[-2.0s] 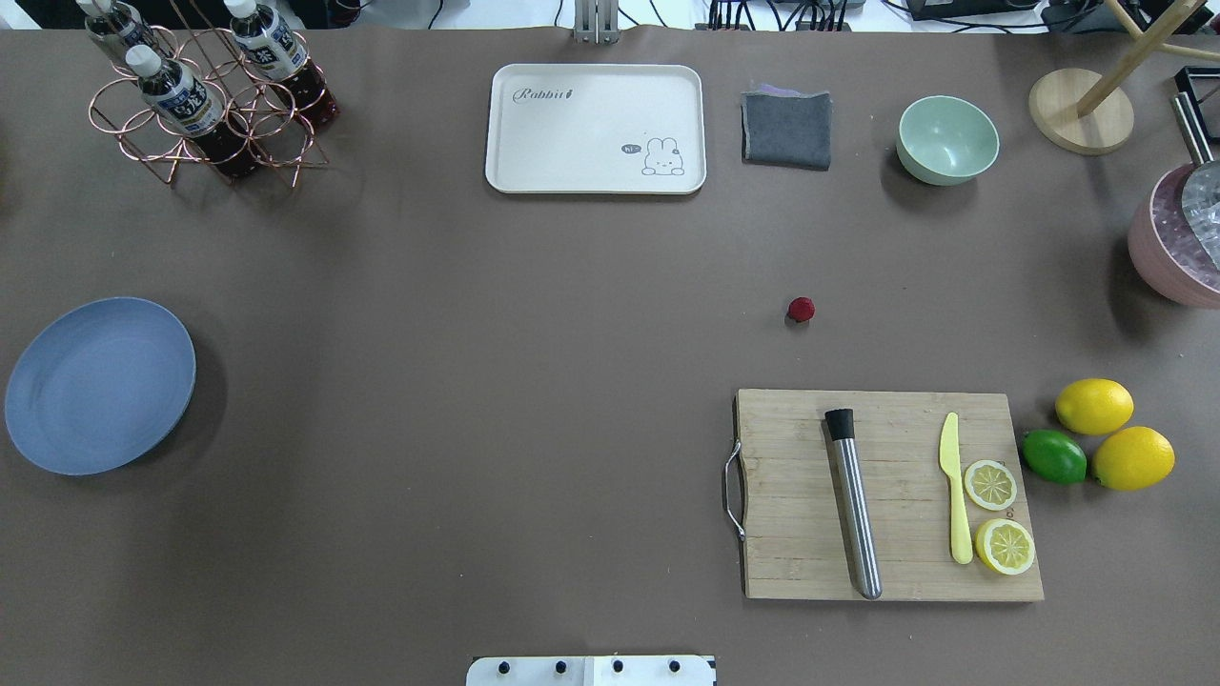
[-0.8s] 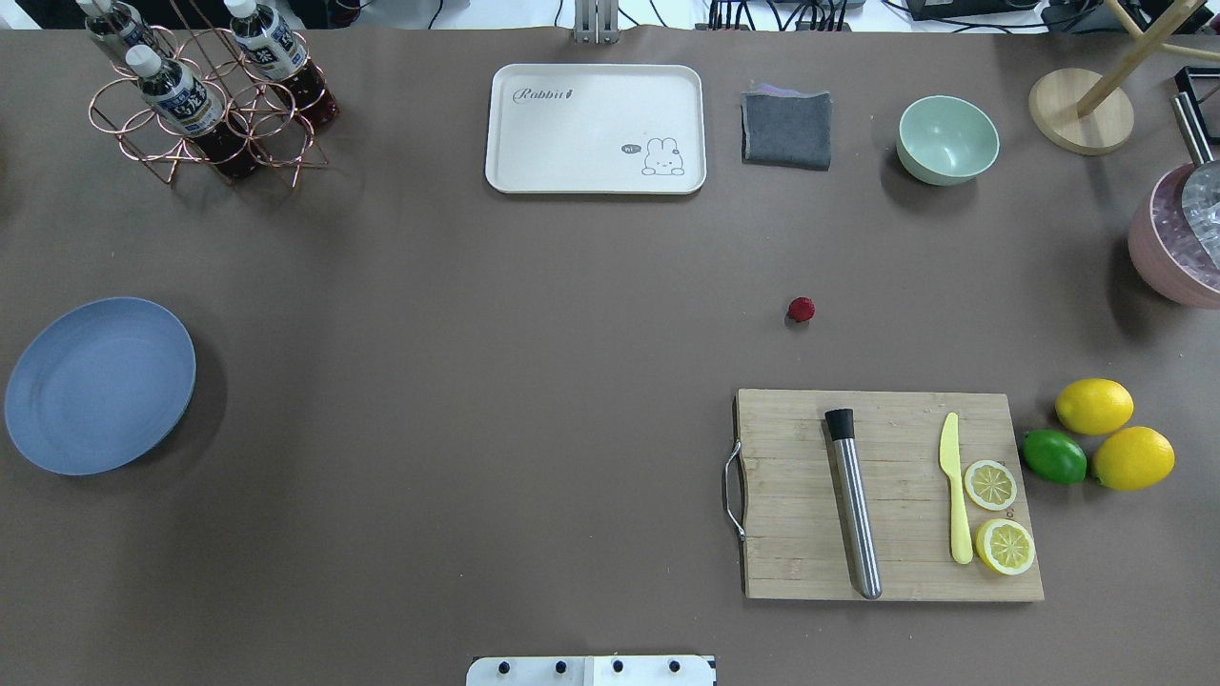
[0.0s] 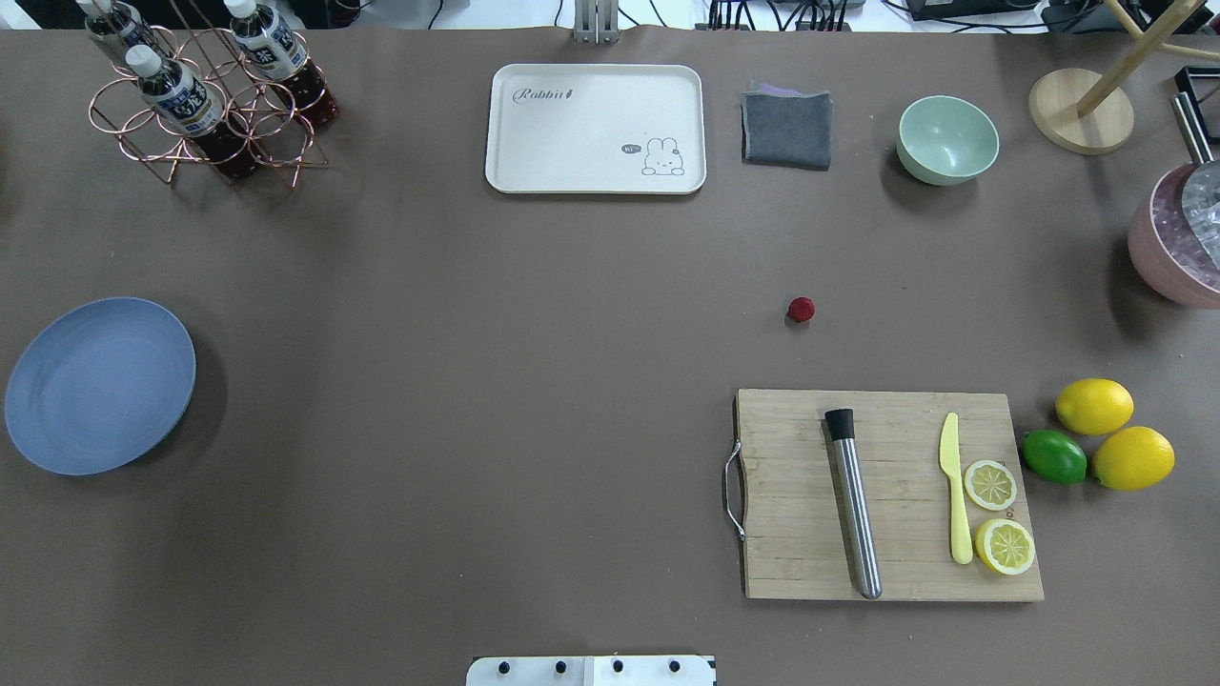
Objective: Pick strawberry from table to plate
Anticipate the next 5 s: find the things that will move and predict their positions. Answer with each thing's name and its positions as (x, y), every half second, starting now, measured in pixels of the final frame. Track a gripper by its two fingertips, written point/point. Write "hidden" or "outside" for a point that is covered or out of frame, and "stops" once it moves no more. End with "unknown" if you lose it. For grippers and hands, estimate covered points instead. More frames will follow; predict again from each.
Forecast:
blue plate: (101, 385) (101, 385) (101, 385) (101, 385) (101, 385) (101, 385) (101, 385) (101, 385) (104, 388) (122, 373) (139, 371)
robot's left gripper: outside outside outside outside outside outside outside outside/(43, 324) (27, 333)/(50, 337) (56, 344)/(58, 345) (66, 348)/(69, 348)
robot's right gripper: outside outside outside outside outside outside (1204, 174)/outside (1160, 176)/outside (1145, 170)/outside stops

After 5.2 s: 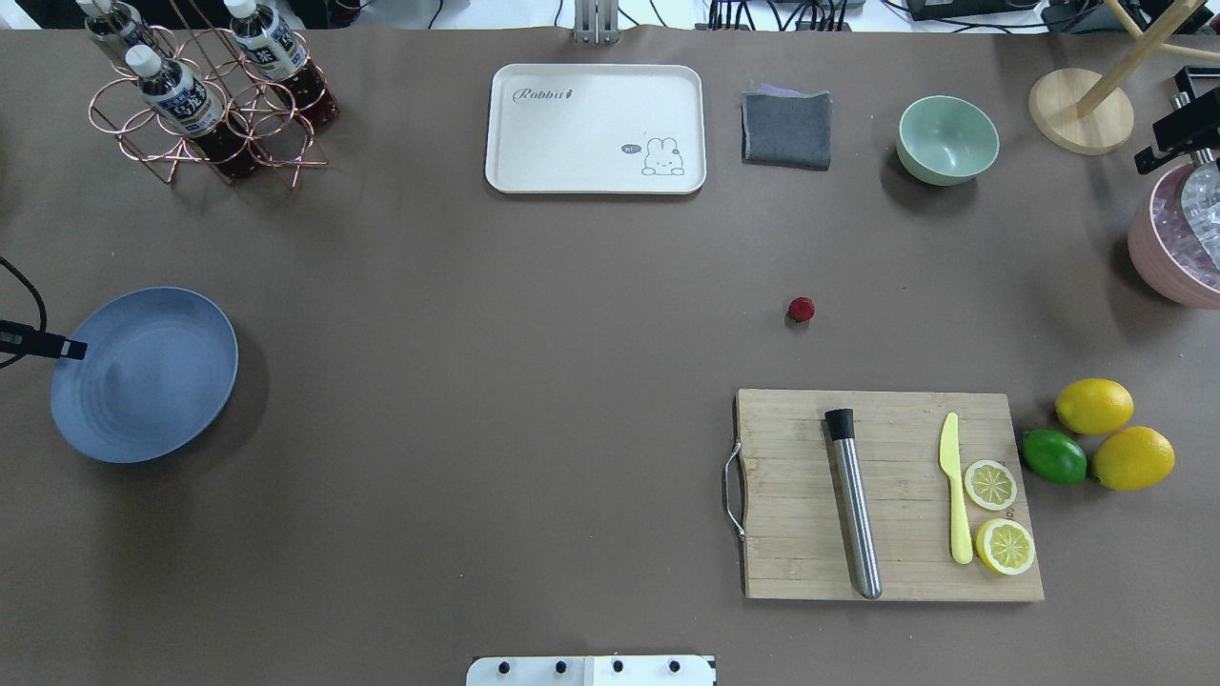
blue plate: (145, 373) (145, 373) (145, 374) (148, 376) (174, 363) (241, 320) (358, 300) (503, 341) (583, 386) (595, 409) (597, 415)
robot's left gripper: (58, 345)/(78, 350) (49, 338)/(87, 347) (62, 340)/(86, 346) (73, 350)/(95, 355) (95, 359)/(98, 360) (155, 315)/(157, 315) (268, 292)/(270, 291) (428, 342)/(431, 341) (502, 402)/(505, 402) (506, 415)/(510, 414) (471, 404)/(527, 392)
robot's right gripper: (1140, 163)/(1216, 165) (1139, 163)/(1215, 165) (1140, 163)/(1216, 165) (1140, 163)/(1216, 165) (1141, 161)/(1217, 163) (1069, 161)/(1145, 164) (953, 184)/(1029, 186) (850, 235)/(920, 238) (798, 288)/(867, 288) (772, 298)/(838, 297) (769, 303)/(828, 302)

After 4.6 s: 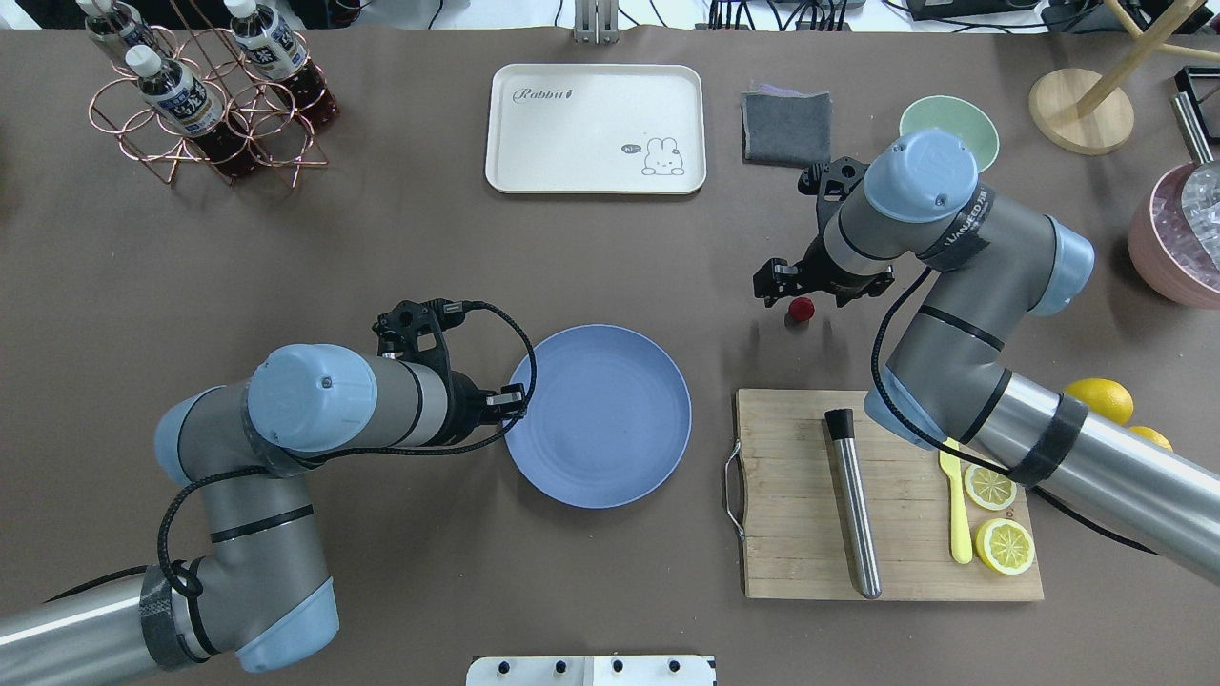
red strawberry: (801, 309) (800, 308) (797, 302) (743, 272) (673, 314) hidden hidden hidden hidden (602, 431) (602, 431)
robot's left gripper: (498, 413)/(514, 409) (464, 400)/(528, 385) (430, 342)/(496, 332) (329, 241)/(397, 238) (244, 210)/(311, 214) (185, 204)/(251, 205) (114, 212)/(181, 219) (98, 219)/(166, 226) (98, 220)/(166, 227) (58, 224)/(128, 231) outside
robot's right gripper: (768, 299)/(834, 298) (769, 304)/(828, 303) (781, 299)/(804, 299) (729, 266)/(755, 267) (654, 318)/(680, 318) (614, 401)/(639, 401) (597, 429)/(622, 427) (585, 427)/(611, 426) (567, 424)/(625, 421) (621, 367)/(703, 368) (897, 273)/(979, 255)

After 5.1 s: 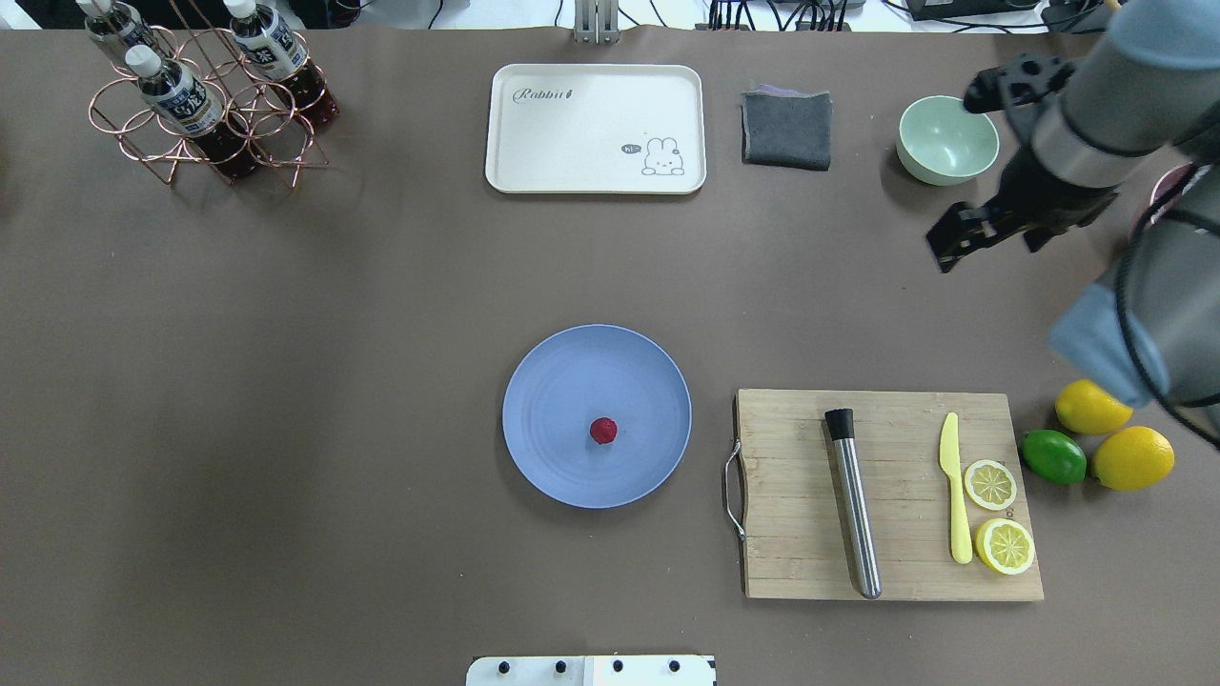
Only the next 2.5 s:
robot's right gripper: (945, 263)/(1026, 244) outside outside outside outside outside

